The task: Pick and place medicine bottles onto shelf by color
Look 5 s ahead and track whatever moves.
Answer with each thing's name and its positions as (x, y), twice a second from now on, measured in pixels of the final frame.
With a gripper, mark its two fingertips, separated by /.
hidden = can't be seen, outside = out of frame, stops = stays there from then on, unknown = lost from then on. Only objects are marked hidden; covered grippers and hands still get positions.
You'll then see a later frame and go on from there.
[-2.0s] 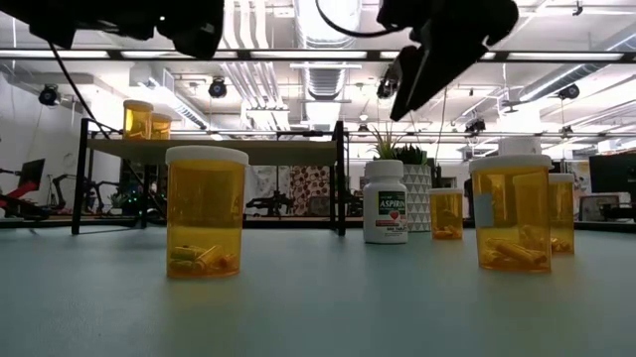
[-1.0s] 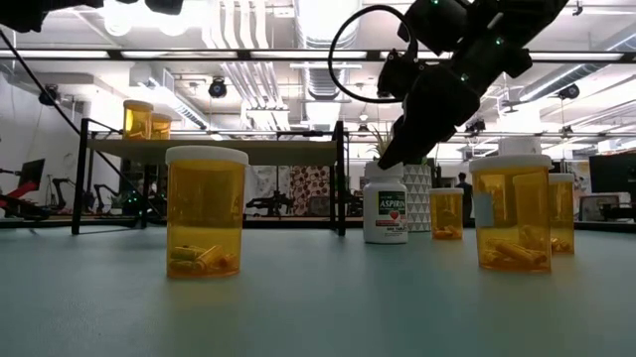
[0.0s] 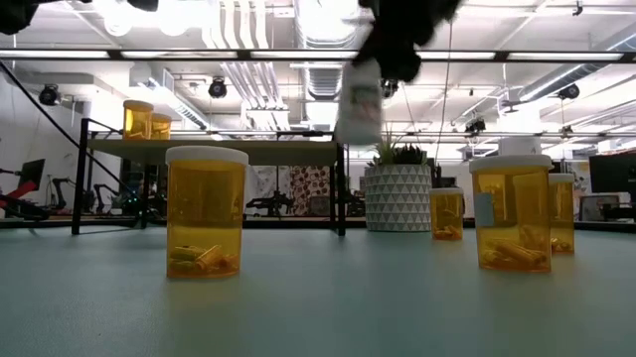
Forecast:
white aspirin bottle: (360, 102) (310, 83) (300, 105) (306, 114) stops
amber pill bottle: (206, 211) (206, 211) (206, 211) (206, 211) (206, 211) (206, 211) (206, 211) (206, 211) (206, 211) (207, 211) (216, 170)
robot's right gripper: (349, 62)/(351, 80) (291, 51)/(299, 62) (291, 81)/(299, 87) (296, 98)/(304, 104) (297, 89)/(310, 98) (311, 47)/(321, 62) (319, 20)/(321, 42) (290, 22)/(283, 60) (238, 114)/(233, 143) (189, 151)/(196, 171) (202, 117)/(205, 138)

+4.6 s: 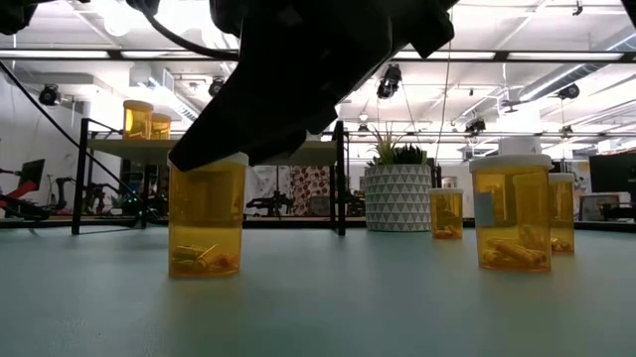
amber pill bottle: (207, 211) (218, 160) (229, 109) (240, 58) (236, 105) (235, 117) stops
robot's left gripper: outside outside outside outside outside outside outside outside (252, 72)/(253, 71) (238, 120)/(238, 120) (239, 115)/(239, 115)
robot's right gripper: (189, 153)/(195, 170) (214, 76)/(215, 103) (245, 11)/(249, 31) (229, 38)/(238, 48) (224, 94)/(233, 100) (225, 94)/(236, 102) (267, 15)/(270, 28) outside outside (411, 15)/(407, 19) (414, 29)/(409, 32)

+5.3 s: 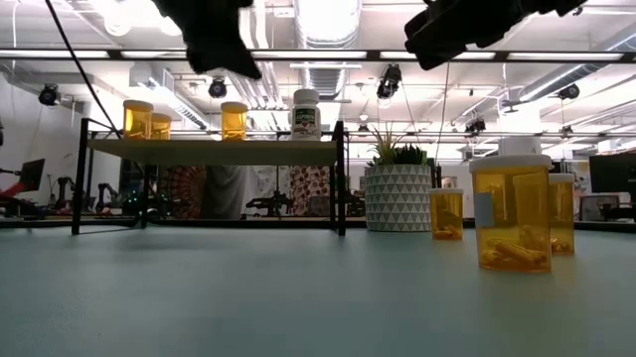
amber pill bottle: hidden hidden hidden hidden hidden hidden hidden hidden (235, 4) (229, 53) (231, 110)
robot's left gripper: (259, 62)/(259, 62) outside outside outside outside outside outside outside outside (217, 49)/(222, 43) (226, 108)/(230, 107)
robot's right gripper: (414, 43)/(410, 46) (413, 54)/(408, 55) (411, 48)/(407, 50) (411, 49)/(407, 50) (412, 51)/(408, 52) (412, 51)/(408, 52) (414, 53)/(409, 55) (419, 64)/(414, 65) stops

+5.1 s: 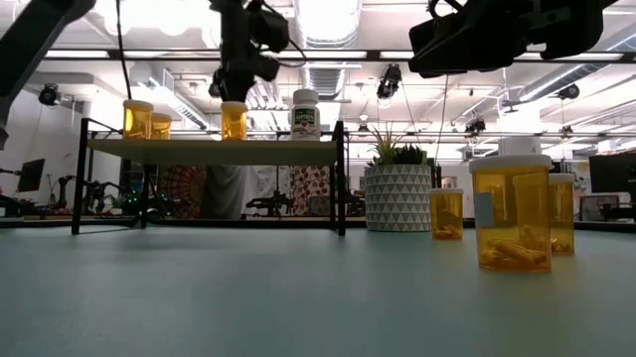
amber pill bottle: (233, 118) (236, 125) (237, 127) (237, 127) (237, 127) (237, 127) (241, 128) stops
robot's left gripper: (228, 115)/(232, 114) (231, 119)/(234, 117) (230, 121)/(234, 118) (231, 110)/(234, 106) (240, 97)/(240, 97) (230, 115)/(230, 115) (233, 110)/(233, 110) (235, 109)/(235, 109) (241, 98)/(241, 98) (284, 2)/(284, 1) outside

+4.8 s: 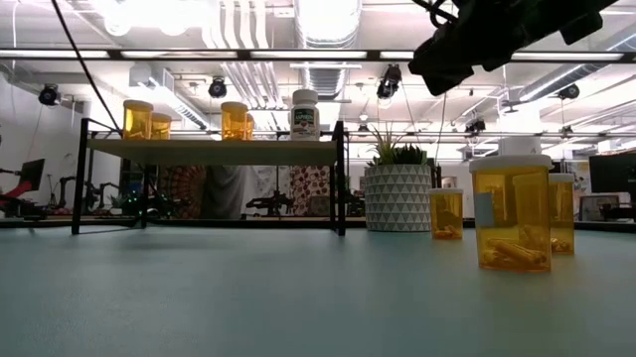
amber pill bottle: (446, 213) (446, 213) (446, 213) (446, 213) (446, 213) (446, 213) (446, 213) (447, 210) (442, 124) (384, 88) (313, 68)
robot's right gripper: (416, 64)/(412, 67) (404, 65)/(402, 68) (438, 117)/(440, 122) (443, 151)/(435, 154) (448, 191)/(444, 189) (445, 201)/(444, 200) (444, 201)/(443, 200) (445, 201)/(444, 201) (446, 117)/(444, 126) outside/(363, 10) outside/(282, 10)

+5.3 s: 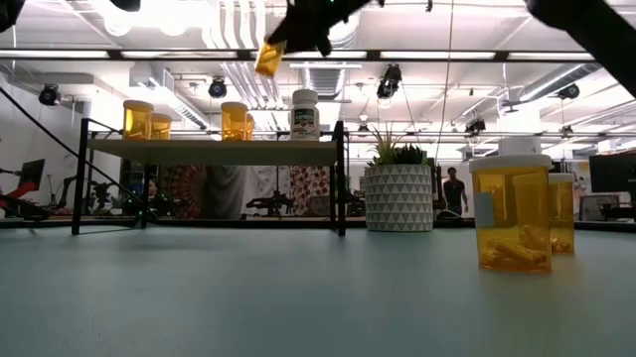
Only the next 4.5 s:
amber pill bottle: (270, 57) (273, 113) (277, 127) (280, 132) stops
robot's left gripper: outside outside outside outside outside outside outside (282, 7)/(282, 7) (284, 85)/(284, 85) (281, 110)/(281, 110)
robot's right gripper: (268, 44)/(275, 53) (271, 109)/(278, 114) (276, 117)/(282, 123) (276, 115)/(283, 121) (296, 112)/(300, 114) (310, 56)/(310, 56) (348, 43)/(348, 43) (397, 35)/(397, 35) (417, 34)/(417, 34) (417, 37)/(417, 37)

